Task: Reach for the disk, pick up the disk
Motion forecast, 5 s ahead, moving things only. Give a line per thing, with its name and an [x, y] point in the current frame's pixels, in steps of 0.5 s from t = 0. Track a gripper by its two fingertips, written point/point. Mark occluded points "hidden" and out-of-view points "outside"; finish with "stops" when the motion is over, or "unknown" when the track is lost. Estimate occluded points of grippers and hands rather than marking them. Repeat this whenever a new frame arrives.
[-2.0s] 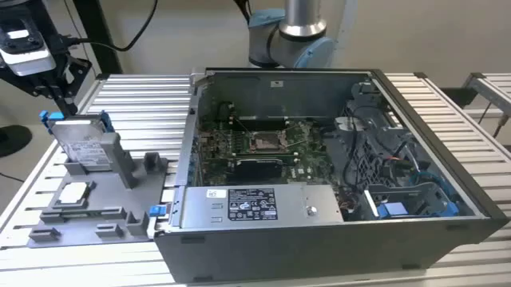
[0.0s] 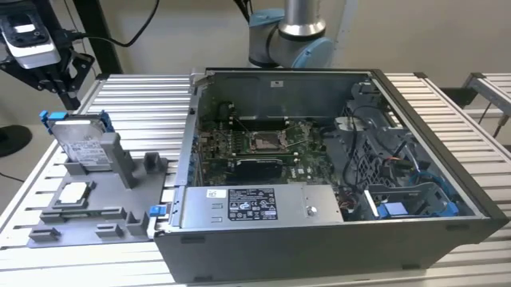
black robot gripper: [70, 109]/[76, 108] [65, 108]/[71, 106] [57, 108]/[63, 106] [51, 107]/[57, 106] [47, 107]/[53, 106] stops

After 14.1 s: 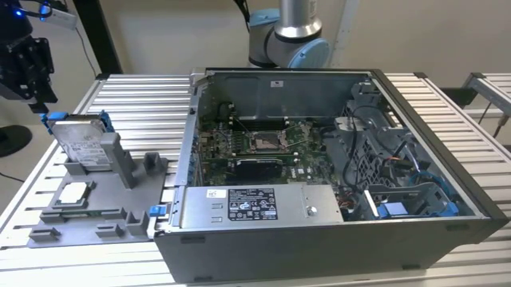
black robot gripper: [41, 112]/[51, 101] [43, 115]/[54, 103] [45, 117]/[56, 104] [47, 120]/[59, 106] [49, 123]/[61, 107] [52, 126]/[64, 109] [54, 129]/[67, 113] [56, 132]/[69, 117] [58, 135]/[70, 120] [61, 140]/[73, 125] [63, 143]/[75, 128]

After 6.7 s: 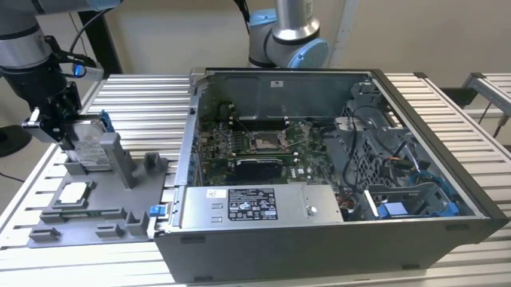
hard disk in blue caddy: [84, 143] [84, 143] [84, 143] [84, 143] [84, 143] [84, 143] [84, 142] [83, 139] [81, 135] [79, 131] [77, 125]
black robot gripper: [68, 149]/[79, 135] [70, 147]/[76, 139] [70, 147]/[74, 140] [70, 147]/[74, 140] [70, 147]/[74, 140] [70, 146]/[74, 140] [70, 146]/[74, 140] [67, 143]/[71, 137] [65, 139]/[69, 133] [61, 134]/[65, 128] [57, 128]/[61, 121]

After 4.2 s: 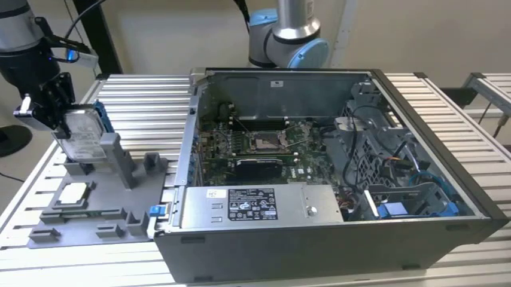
hard disk in blue caddy: [81, 134] [78, 128] [76, 122] [74, 117] [69, 108] [65, 96] [59, 84] [54, 72] [47, 58] [41, 44] [36, 34]
black robot gripper: [64, 138]/[68, 132] [60, 131]/[64, 125] [55, 125]/[60, 119] [51, 118]/[56, 112] [46, 109]/[50, 103] [38, 98]/[43, 92] [30, 87]/[36, 81] [22, 74]/[28, 68] [14, 60]/[20, 55] [5, 45]/[11, 41] [0, 36]/[6, 31]

